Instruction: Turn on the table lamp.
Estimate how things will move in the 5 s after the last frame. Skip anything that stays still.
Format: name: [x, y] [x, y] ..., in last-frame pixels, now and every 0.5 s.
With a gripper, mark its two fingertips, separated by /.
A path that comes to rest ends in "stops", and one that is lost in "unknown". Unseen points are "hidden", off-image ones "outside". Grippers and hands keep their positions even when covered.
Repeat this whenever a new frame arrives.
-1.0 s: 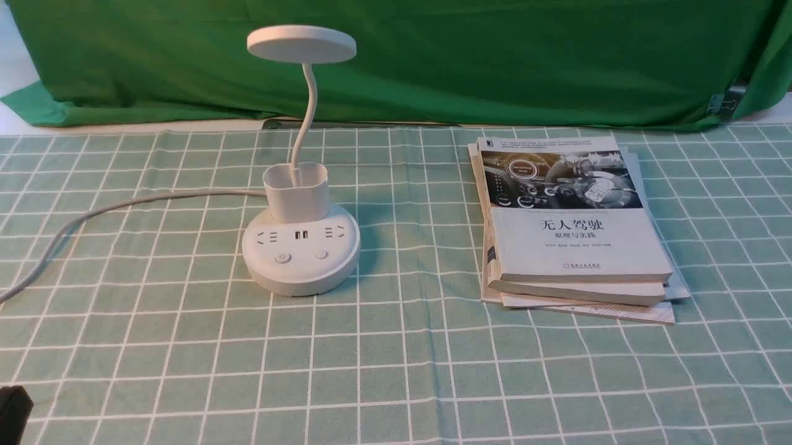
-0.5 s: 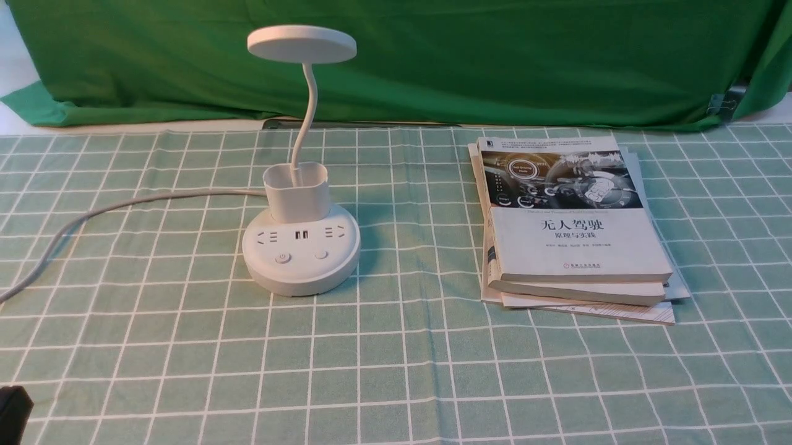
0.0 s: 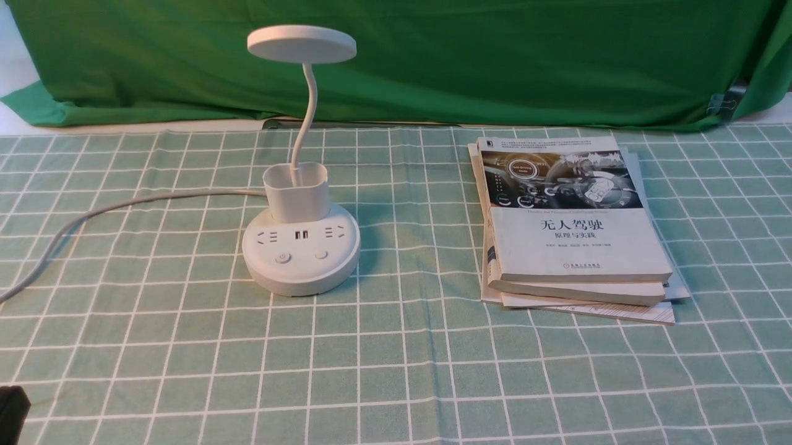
robot's left gripper: [4, 400]/[8, 400] outside outside [117, 249]/[120, 248] [309, 257]/[309, 257] [330, 248]/[330, 248] [332, 248]/[332, 248] [298, 251]/[299, 252] [200, 196]/[201, 196] [92, 233]/[92, 233] outside

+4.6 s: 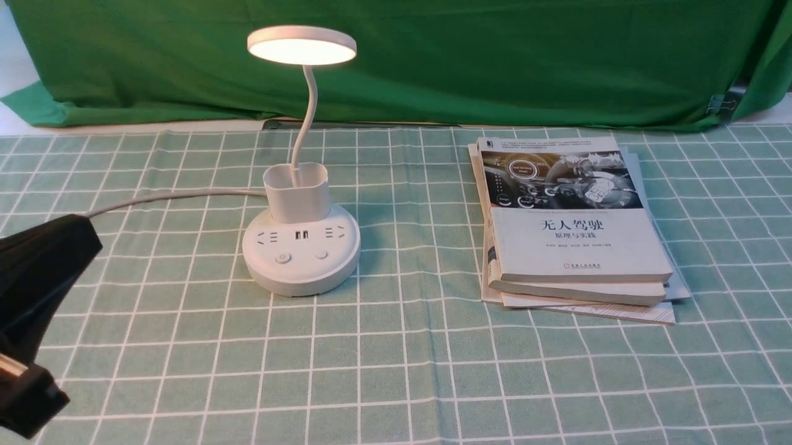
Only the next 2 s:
robot's left gripper: [89, 235]/[90, 236] outside [3, 403]/[3, 403] stops

